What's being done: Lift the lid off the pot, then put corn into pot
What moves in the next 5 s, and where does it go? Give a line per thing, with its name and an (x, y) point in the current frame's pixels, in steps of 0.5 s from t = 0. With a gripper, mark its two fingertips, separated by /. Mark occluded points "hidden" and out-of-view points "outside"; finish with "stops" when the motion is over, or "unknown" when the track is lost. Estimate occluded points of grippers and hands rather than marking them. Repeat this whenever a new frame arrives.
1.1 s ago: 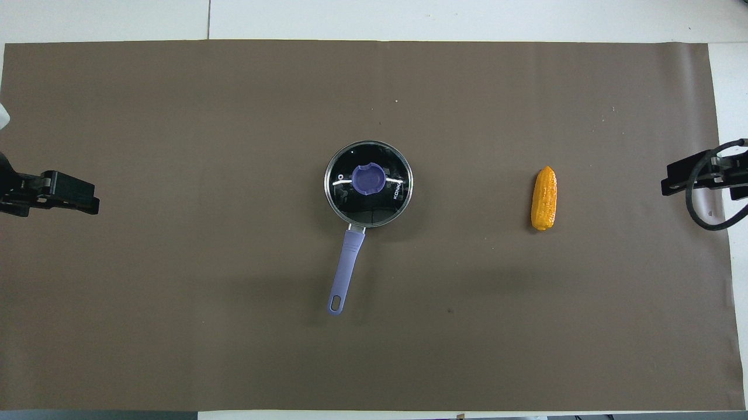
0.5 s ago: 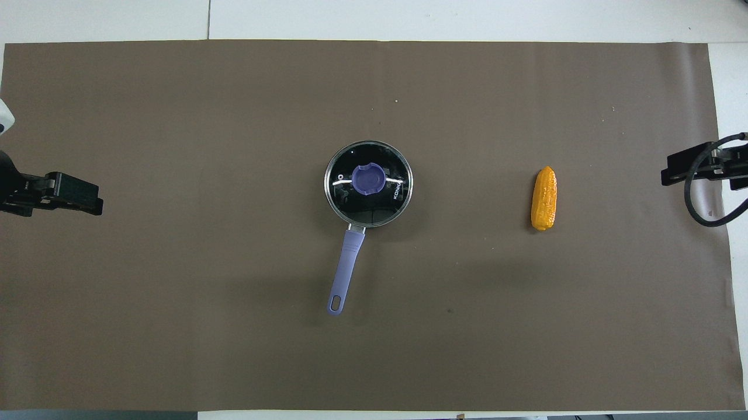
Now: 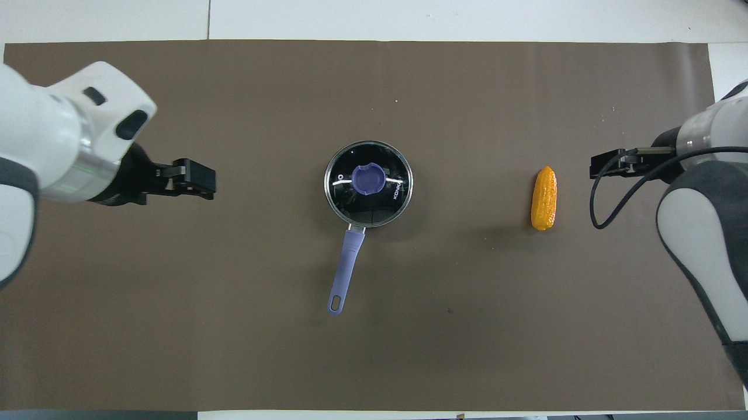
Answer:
glass lid with purple knob: (368, 183) (368, 183) (368, 183) (368, 183) (368, 183) (368, 183) (368, 183) (369, 184) (314, 175) (194, 163) (142, 180)
yellow corn cob: (543, 198) (543, 198) (543, 198) (543, 198) (539, 195) (537, 186) (537, 182) (525, 182) (464, 182) (381, 190) (379, 192)
robot's left gripper: (205, 191)/(143, 196) (367, 169)/(317, 180) (384, 161)/(338, 172) (381, 161)/(335, 169) (382, 163)/(339, 171) (383, 166)/(348, 171) (382, 168)/(351, 172) (384, 169)/(352, 174) (334, 155)/(298, 164) (181, 145)/(146, 145) (146, 172)/(116, 169)
robot's right gripper: (648, 174)/(595, 173) (585, 198)/(550, 197) (562, 203)/(533, 201) (551, 203)/(532, 202) (546, 202)/(528, 202) (547, 185)/(527, 185) (547, 186)/(527, 187) (534, 189)/(514, 189) (478, 176)/(457, 174) (376, 180)/(356, 178) (399, 179)/(357, 174)

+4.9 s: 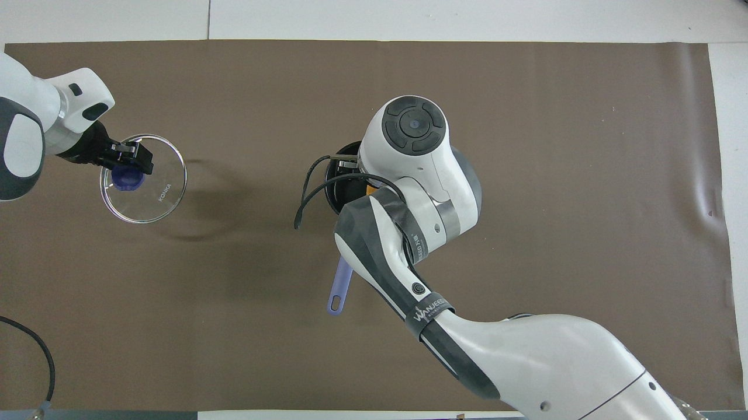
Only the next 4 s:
glass lid with purple knob: (143, 178) (140, 192) (143, 197) stops
robot's left gripper: (147, 169)/(116, 166) (144, 181)/(114, 180) (142, 186)/(111, 187) (150, 187)/(120, 189) (154, 183)/(111, 185) (112, 166)/(58, 169) (84, 211)/(20, 214) (107, 206)/(45, 207) (105, 200)/(41, 201)
robot's right gripper: (392, 181)/(354, 176) (525, 154)/(472, 149) (703, 176)/(638, 172) (705, 199)/(640, 199) (719, 197)/(655, 197) (727, 198)/(662, 196) (736, 196)/(671, 193) stops

